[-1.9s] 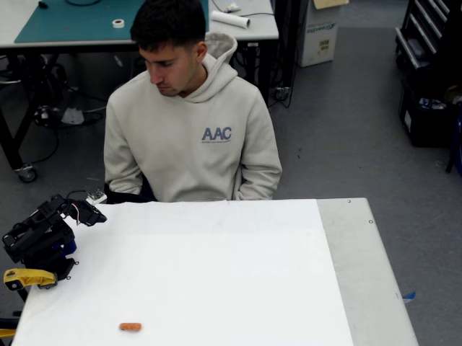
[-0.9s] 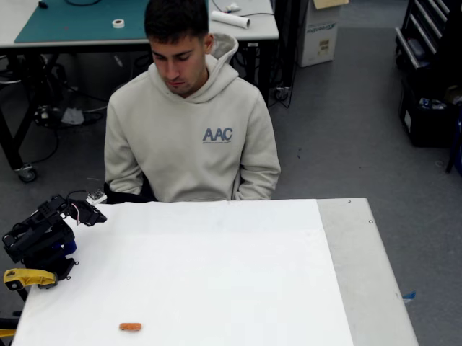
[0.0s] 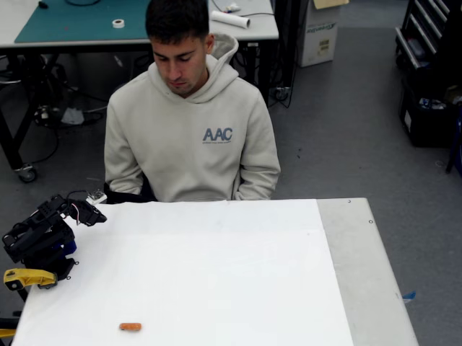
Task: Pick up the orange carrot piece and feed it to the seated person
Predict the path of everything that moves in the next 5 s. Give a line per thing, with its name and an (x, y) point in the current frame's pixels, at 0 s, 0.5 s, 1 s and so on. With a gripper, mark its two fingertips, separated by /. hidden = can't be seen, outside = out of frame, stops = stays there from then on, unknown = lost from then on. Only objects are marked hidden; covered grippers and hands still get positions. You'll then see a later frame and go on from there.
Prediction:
gripper: (107, 220)/(107, 220) (107, 220)/(107, 220) (107, 220)/(107, 220) (109, 211)/(109, 211) (121, 209)/(121, 209) (139, 232)/(139, 232) (145, 257)/(145, 257) (140, 288)/(140, 288) (133, 307)/(133, 307) (125, 318)/(125, 318) (127, 316)/(127, 318)

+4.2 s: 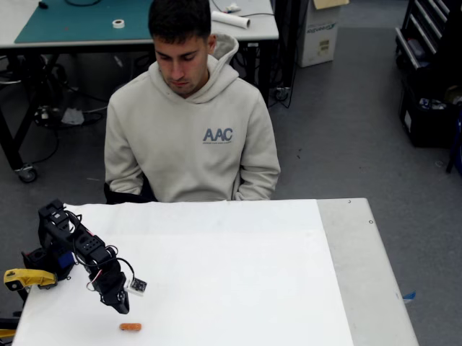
orange carrot piece: (131, 327) (131, 327) (131, 327) (131, 327) (131, 327) (131, 327) (132, 325) (136, 321) (153, 300) (167, 246) (174, 177)
gripper: (129, 312)/(129, 312) (125, 318)/(125, 318) (128, 317)/(124, 325) (129, 318)/(125, 329) (127, 320)/(123, 331) (129, 323)/(125, 334) (129, 322)/(128, 326) (129, 322)/(128, 326) (146, 306)/(146, 309) (175, 257)/(176, 259) (187, 185)/(189, 184)

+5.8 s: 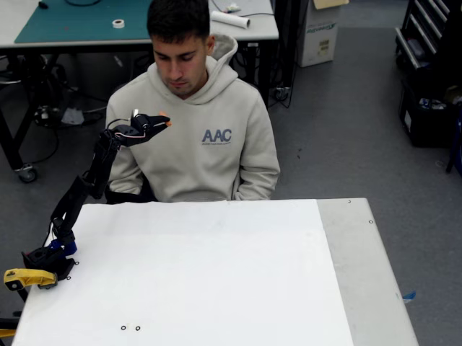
orange carrot piece: (165, 119) (167, 109) (168, 99) (170, 102) (170, 102) (171, 102) (173, 99) stops
gripper: (170, 122)/(171, 119) (168, 100)/(168, 98) (174, 100)/(173, 99) (176, 103)/(175, 101) (177, 103)/(176, 102) (176, 102)/(174, 99) (180, 105)/(176, 99) (189, 113)/(185, 107) (198, 125)/(198, 125) (197, 131)/(197, 131) (182, 147)/(182, 147)

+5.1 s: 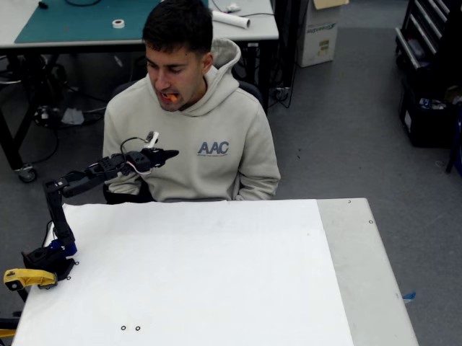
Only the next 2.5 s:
gripper: (178, 152)/(178, 152) (146, 171)/(146, 171) (128, 189)/(128, 189) (118, 203)/(118, 203) (104, 220)/(104, 220) (103, 219)/(103, 219)

